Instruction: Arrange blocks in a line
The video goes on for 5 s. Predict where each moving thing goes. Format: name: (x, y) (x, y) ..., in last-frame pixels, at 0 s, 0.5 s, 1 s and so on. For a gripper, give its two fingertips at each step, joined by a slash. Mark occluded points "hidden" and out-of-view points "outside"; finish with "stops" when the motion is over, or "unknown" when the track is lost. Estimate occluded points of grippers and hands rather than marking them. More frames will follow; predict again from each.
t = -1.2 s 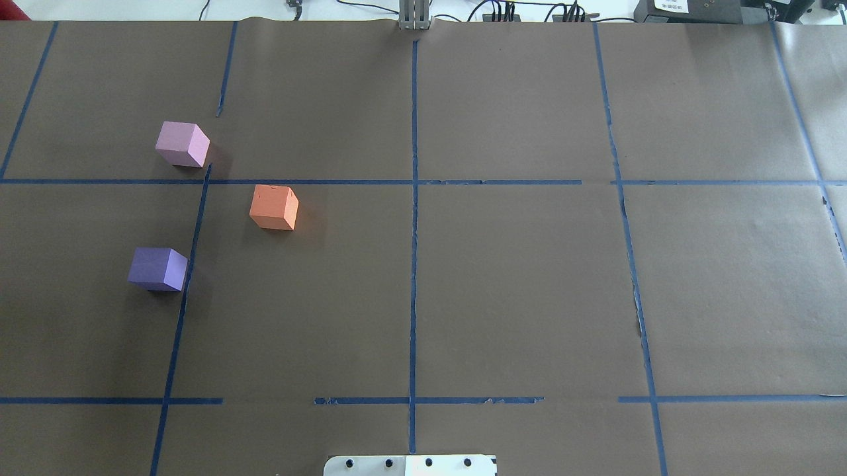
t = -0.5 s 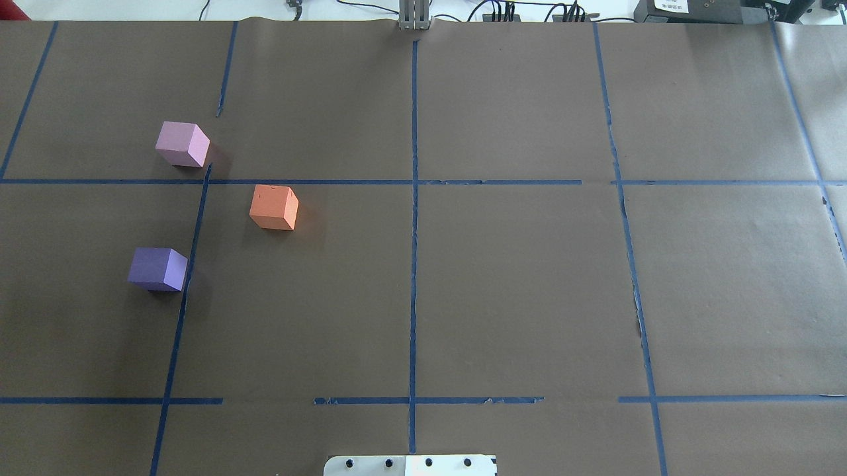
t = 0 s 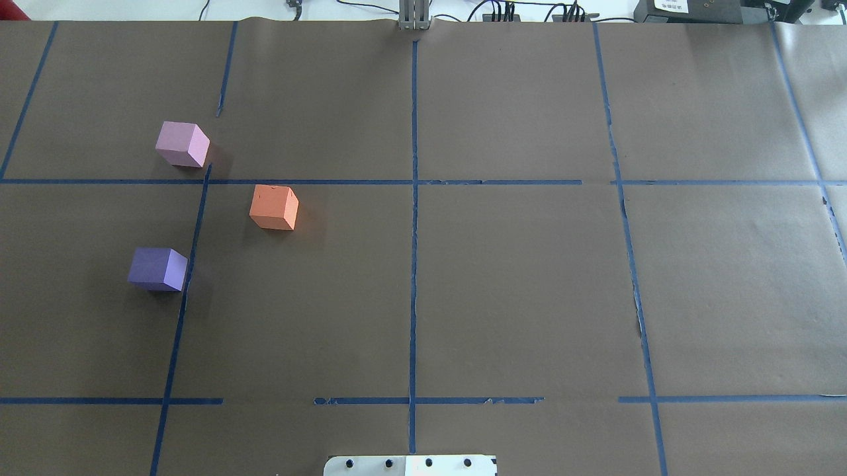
orange cube: (274, 208) (274, 208) (274, 208) (274, 208) (274, 208) (271, 208) (231, 187) (193, 190) (167, 197) stops
robot's left gripper: outside (99, 119)/(148, 125) (217, 169)/(265, 174) (236, 195)/(283, 198) (243, 207)/(288, 208) (252, 216)/(289, 216) (223, 196)/(253, 196) (154, 198)/(184, 197) (151, 203)/(180, 203) (138, 199)/(186, 198) (83, 139)/(135, 136)

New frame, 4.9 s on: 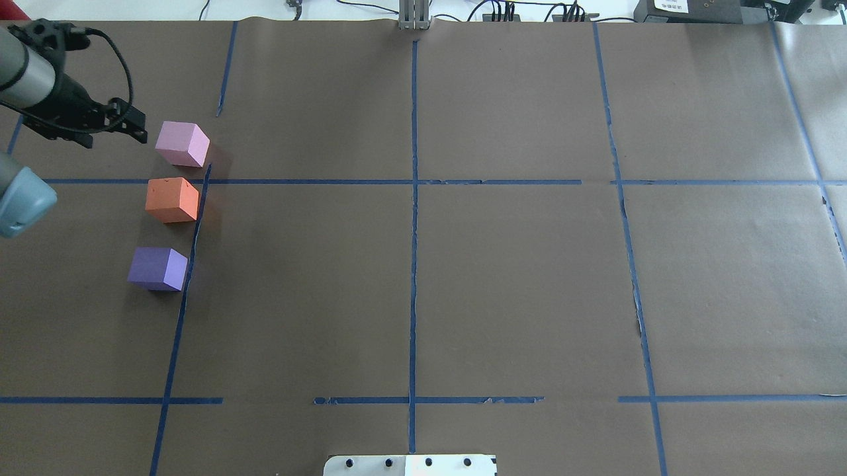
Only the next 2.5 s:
robot's left gripper: (96, 148)/(147, 145) outside outside outside stops

